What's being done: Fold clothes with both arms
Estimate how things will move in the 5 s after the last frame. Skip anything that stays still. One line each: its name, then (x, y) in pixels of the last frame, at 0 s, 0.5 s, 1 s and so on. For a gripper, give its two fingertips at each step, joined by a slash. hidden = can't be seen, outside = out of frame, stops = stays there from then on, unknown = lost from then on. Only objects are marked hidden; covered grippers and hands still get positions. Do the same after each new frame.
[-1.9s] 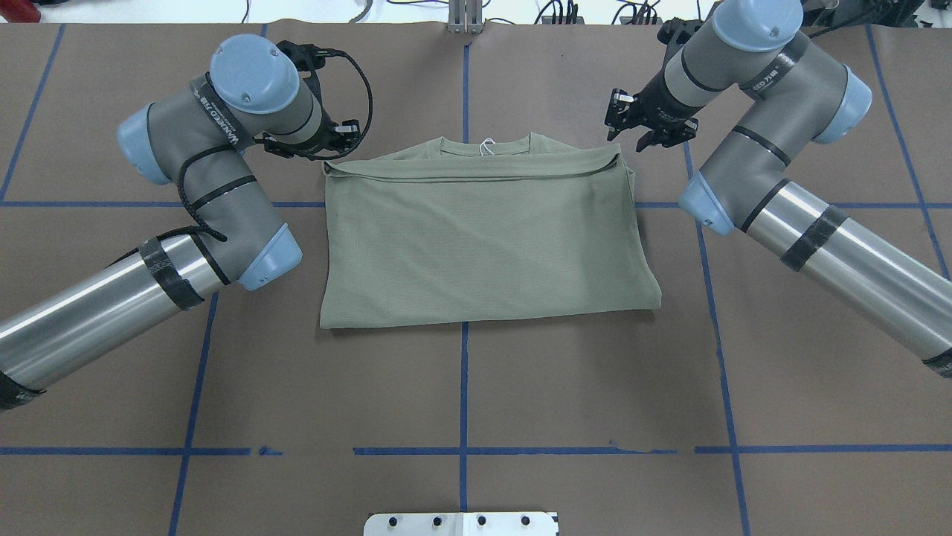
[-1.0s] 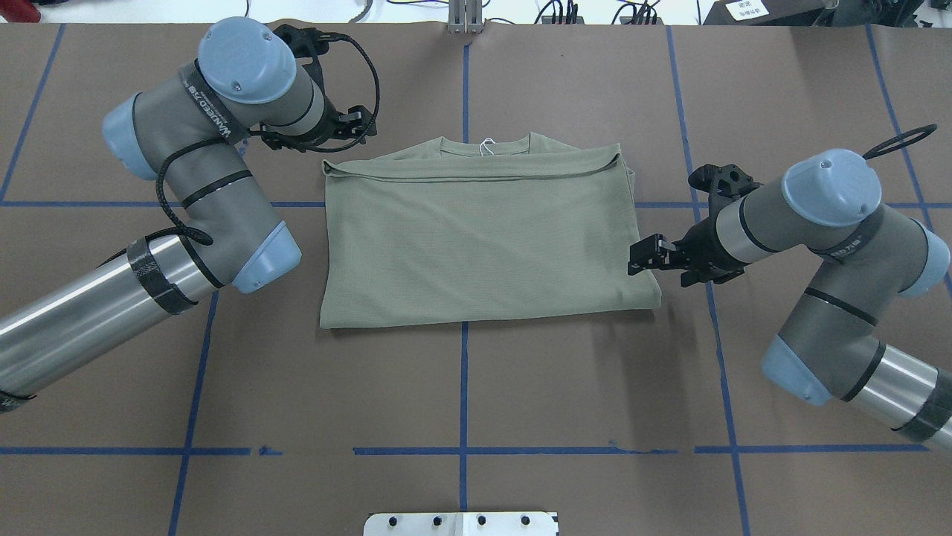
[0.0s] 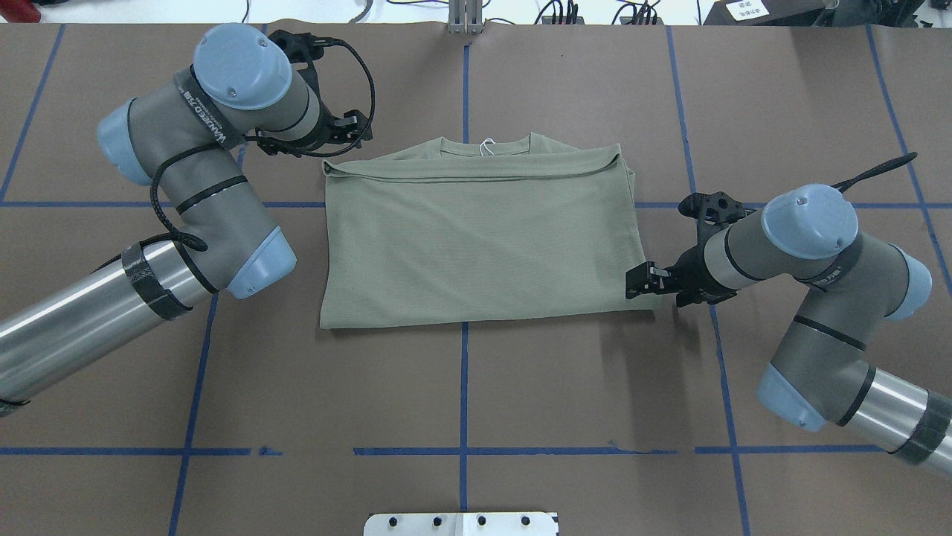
olive green T-shirt: (485, 235) (485, 235) (489, 240) (534, 297) (579, 354) (596, 376) stops
robot's left gripper: (301, 151)/(355, 143) (296, 154)/(350, 147) (297, 155)/(351, 148) (297, 154)/(352, 147) (299, 152)/(354, 143) (312, 162)/(367, 154) (351, 247)/(406, 236) (386, 335)/(440, 315) (385, 367)/(436, 343) (389, 374)/(430, 353) (410, 368)/(416, 365)
robot's right gripper: (629, 293)/(675, 301) (629, 293)/(667, 300) (643, 300)/(645, 300) (660, 357)/(661, 357) (705, 520)/(707, 520) outside (685, 465)/(736, 473) (708, 361)/(759, 379) (708, 349)/(758, 368) stops

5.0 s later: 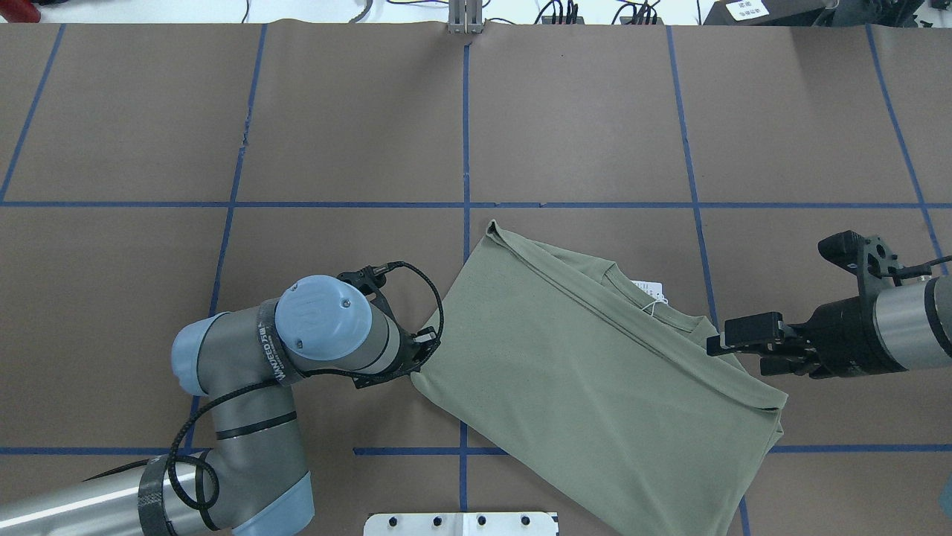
olive green T-shirt: (597, 377) (579, 366) (561, 355) (543, 344) (516, 312) (492, 278) (480, 250) stops
robot's left gripper: (410, 368)/(416, 365) (407, 344)/(411, 342) (383, 279)/(387, 277) (378, 245)/(382, 244) (369, 184)/(373, 183) (380, 135)/(383, 134) (400, 103)/(403, 102) (383, 89)/(414, 82) (349, 98)/(398, 90) (302, 128)/(354, 123) (277, 152)/(335, 150)
robot's right gripper: (708, 347)/(758, 366) (711, 331)/(760, 350) (701, 315)/(748, 335) (696, 312)/(743, 332) (697, 312)/(744, 332) (698, 313)/(745, 333) (700, 313)/(747, 333) (704, 309)/(752, 328) (680, 301)/(733, 312) (591, 296)/(650, 295) (540, 321)/(597, 308)

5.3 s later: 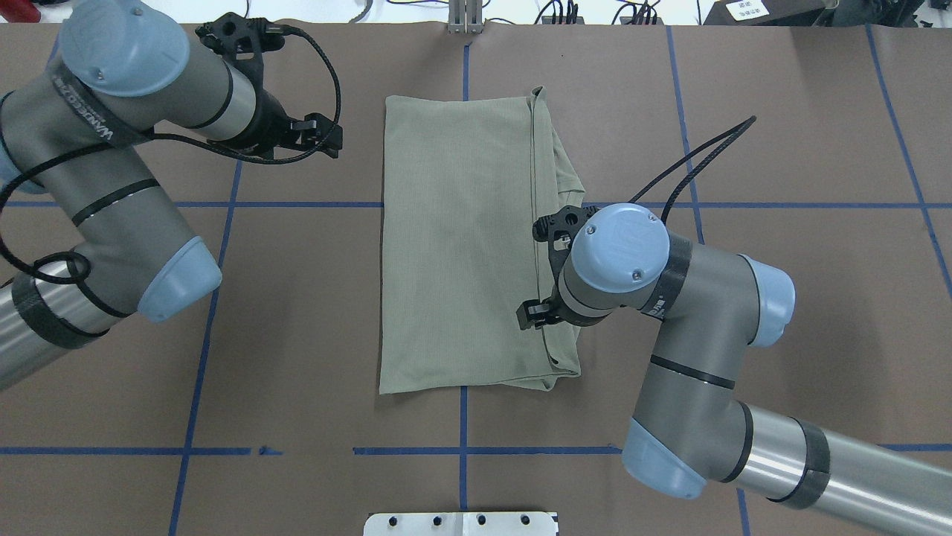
robot's left gripper: (267, 162)/(328, 160) (268, 168)/(329, 167) (270, 172)/(330, 171) (274, 174)/(334, 173) (278, 176)/(338, 175) (282, 181)/(342, 180) stops
robot's right gripper: (537, 337)/(590, 318) (542, 350)/(594, 330) (546, 353)/(597, 333) (557, 352)/(609, 332) (583, 351)/(635, 332) (614, 352)/(665, 330) (615, 335)/(666, 312) (565, 310)/(615, 287) (568, 322)/(617, 299) (578, 330)/(627, 307) (586, 320)/(635, 298)

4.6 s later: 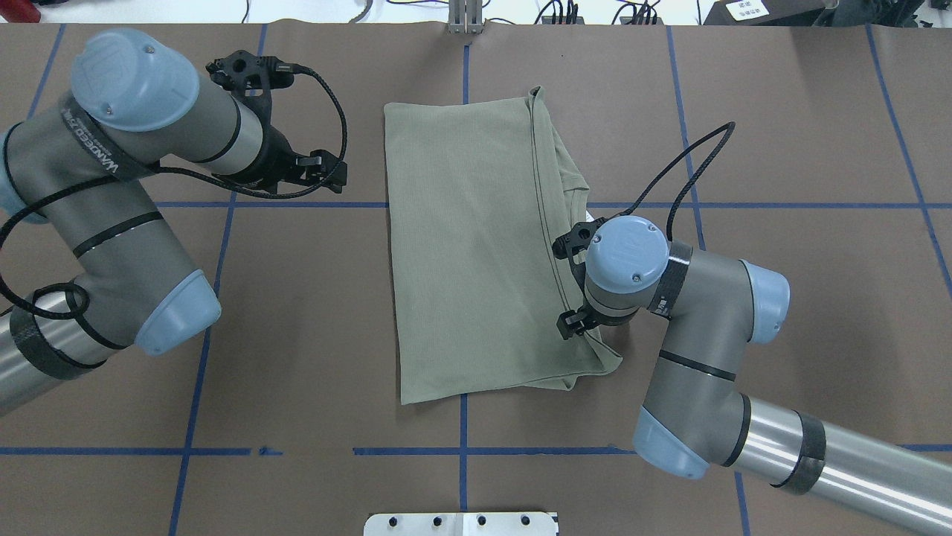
robot's left gripper: (278, 187)/(337, 187) (281, 186)/(340, 186) (287, 188)/(345, 187) (287, 188)/(345, 187) (286, 182)/(346, 182) (285, 175)/(346, 175) (285, 174)/(346, 174) (285, 175)/(346, 175) (289, 181)/(349, 179) (345, 287)/(399, 271) (385, 390)/(439, 370)
robot's right gripper: (580, 329)/(629, 306) (591, 319)/(640, 296) (618, 311)/(667, 288) (615, 289)/(665, 267) (573, 251)/(624, 231) (554, 223)/(602, 205) (565, 205)/(612, 186) (586, 189)/(633, 170) (573, 182)/(620, 164) (583, 199)/(633, 184) (603, 219)/(654, 206)

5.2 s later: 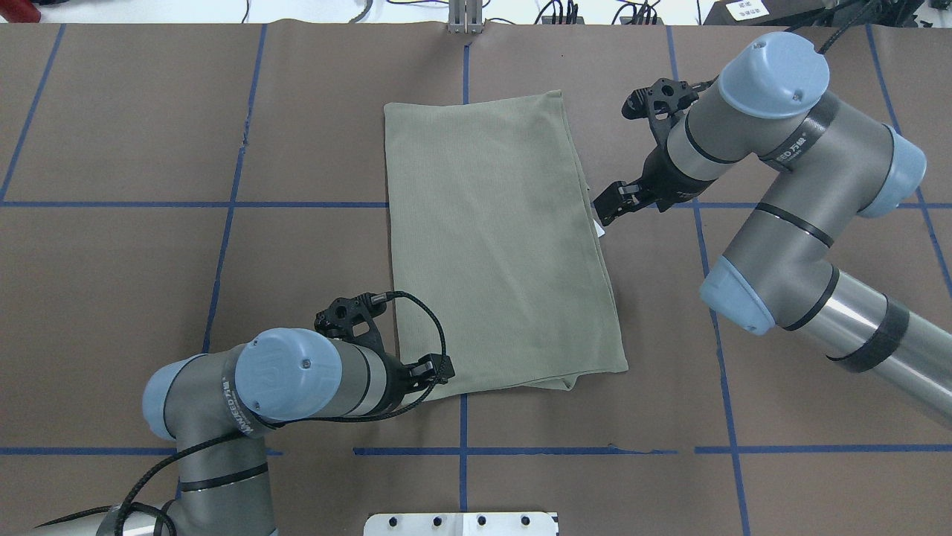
robot's left gripper: (391, 399)/(444, 379) (389, 396)/(442, 376) (393, 394)/(440, 376) (401, 392)/(442, 377) (420, 385)/(426, 383) (422, 387)/(423, 386) (426, 392)/(427, 391) stops
robot's right gripper: (605, 221)/(657, 208) (606, 224)/(658, 210) (606, 224)/(658, 211) (607, 224)/(658, 212) (607, 225)/(658, 212) (595, 239)/(649, 232) (564, 300)/(620, 311) (549, 353)/(603, 375) (552, 364)/(605, 386) stops

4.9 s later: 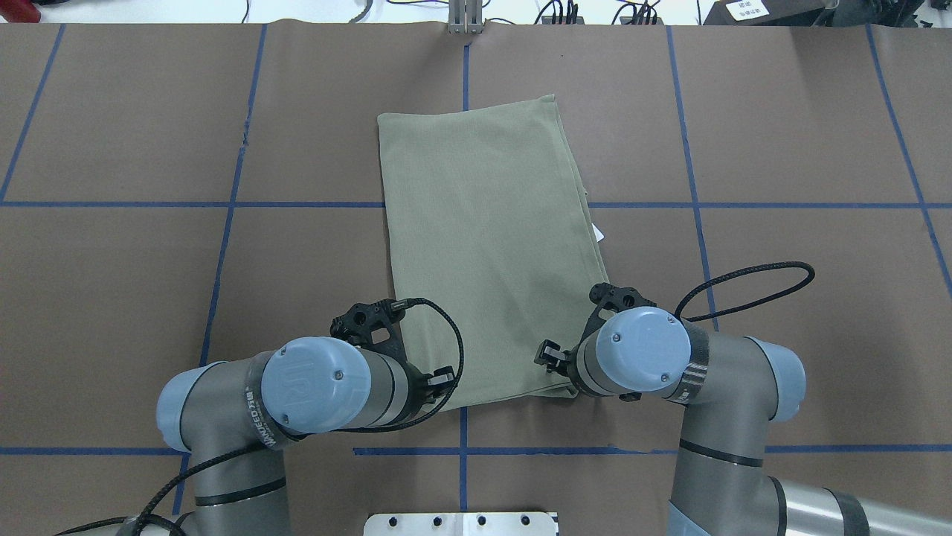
olive green T-shirt: (492, 258) (491, 260) (491, 261) (489, 268) (481, 308) (478, 330) (480, 308) (479, 278) (477, 267) (475, 264) (471, 256)
robot's left gripper: (429, 395)/(430, 394) (428, 395)/(429, 394) (427, 395)/(428, 394) (423, 402)/(425, 402) (414, 457)/(416, 456) (411, 484)/(412, 483) (399, 402)/(400, 402) (388, 290)/(389, 289) (381, 244)/(383, 243) (384, 232)/(385, 232) (377, 195)/(381, 193)
robot's right gripper: (553, 366)/(599, 386) (568, 375)/(579, 380) (567, 374)/(571, 376) (556, 377)/(560, 379) (543, 417)/(548, 419) (545, 430)/(549, 432) (550, 354)/(554, 356) (531, 281)/(535, 283) (522, 246)/(526, 248) (508, 219)/(511, 221) (504, 189)/(510, 193)

